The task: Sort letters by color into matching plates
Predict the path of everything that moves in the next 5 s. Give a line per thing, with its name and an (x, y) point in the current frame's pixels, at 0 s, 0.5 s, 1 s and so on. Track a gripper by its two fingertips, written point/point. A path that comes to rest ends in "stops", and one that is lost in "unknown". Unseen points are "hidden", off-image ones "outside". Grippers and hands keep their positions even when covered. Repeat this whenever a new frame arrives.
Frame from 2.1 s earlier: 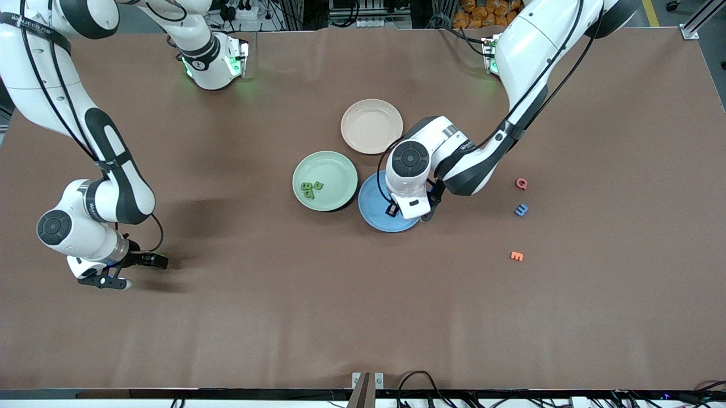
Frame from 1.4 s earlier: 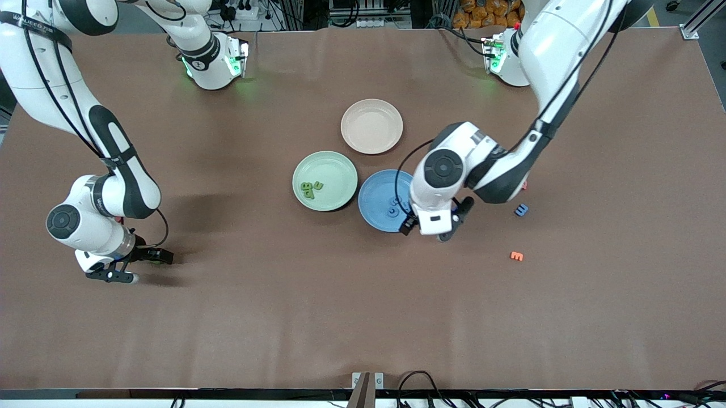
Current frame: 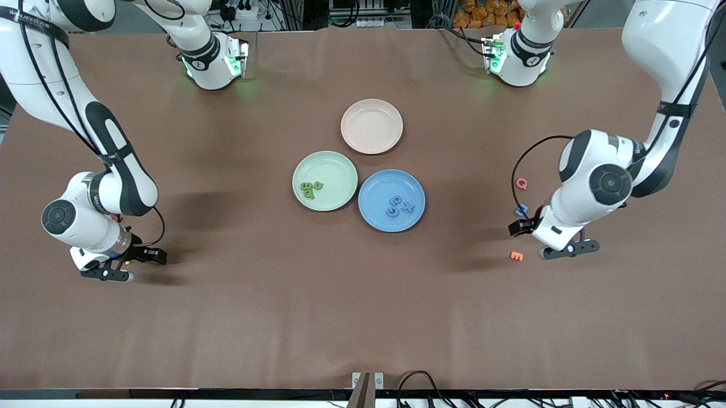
robot's left gripper: (514, 234)/(546, 228) (520, 224)/(551, 227) (516, 215)/(545, 221) (512, 210)/(540, 218) (512, 209)/(535, 218) (514, 207)/(536, 220) (511, 207)/(530, 222) (512, 209)/(529, 221) (511, 208)/(528, 221) (511, 208)/(527, 220) (516, 211)/(524, 217)
robot's right gripper: (143, 259)/(163, 261) (145, 259)/(162, 261) (149, 260)/(159, 261) (148, 259)/(158, 260) (157, 245)/(168, 245) (203, 238)/(214, 239) (253, 222)/(265, 222) (283, 206)/(294, 205) (302, 192)/(313, 190) (310, 187)/(321, 185) (305, 188)/(326, 184)

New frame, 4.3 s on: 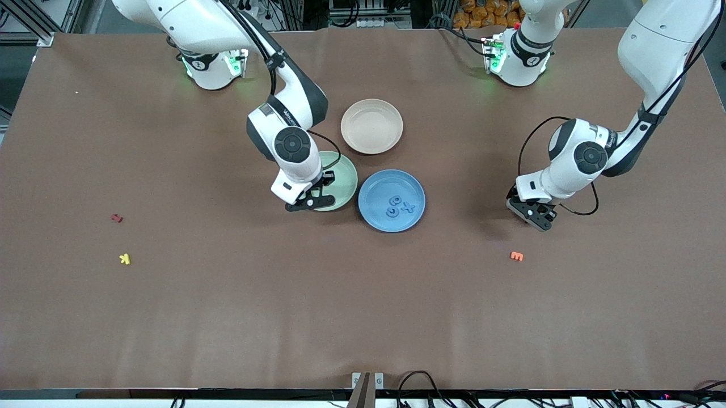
robot's left gripper: (511, 208)/(527, 220) (514, 210)/(525, 219) (517, 211)/(524, 217) (514, 212)/(521, 218) (491, 212)/(499, 216) (444, 205)/(452, 208) (401, 197)/(410, 197) (383, 196)/(394, 194) (386, 207)/(414, 202) (406, 223)/(436, 215) (421, 233)/(451, 223)
robot's right gripper: (308, 188)/(319, 186) (309, 187)/(323, 184) (297, 191)/(327, 187) (261, 211)/(293, 207) (208, 234)/(241, 231) (150, 246)/(184, 243) (125, 248)/(159, 247) (90, 231)/(127, 231) (58, 189)/(99, 190) (21, 151)/(68, 153) (6, 144)/(53, 147)

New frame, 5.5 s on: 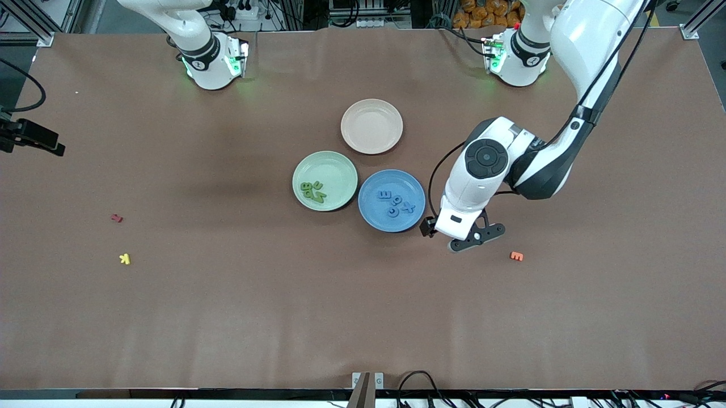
robot's left gripper: (431, 234)/(461, 223) (431, 237)/(462, 226) (456, 234)/(491, 225) (484, 221)/(525, 215) (533, 206)/(580, 200) (572, 186)/(621, 182) (597, 180)/(644, 173) (612, 177)/(656, 172) (597, 171)/(643, 169) (610, 173)/(659, 168) (605, 173)/(653, 169)
robot's right gripper: (16, 148)/(62, 151) (24, 151)/(71, 155) (21, 158)/(68, 162) (18, 162)/(65, 166) (20, 163)/(67, 166) (22, 164)/(69, 167) (24, 166)/(71, 169) stops

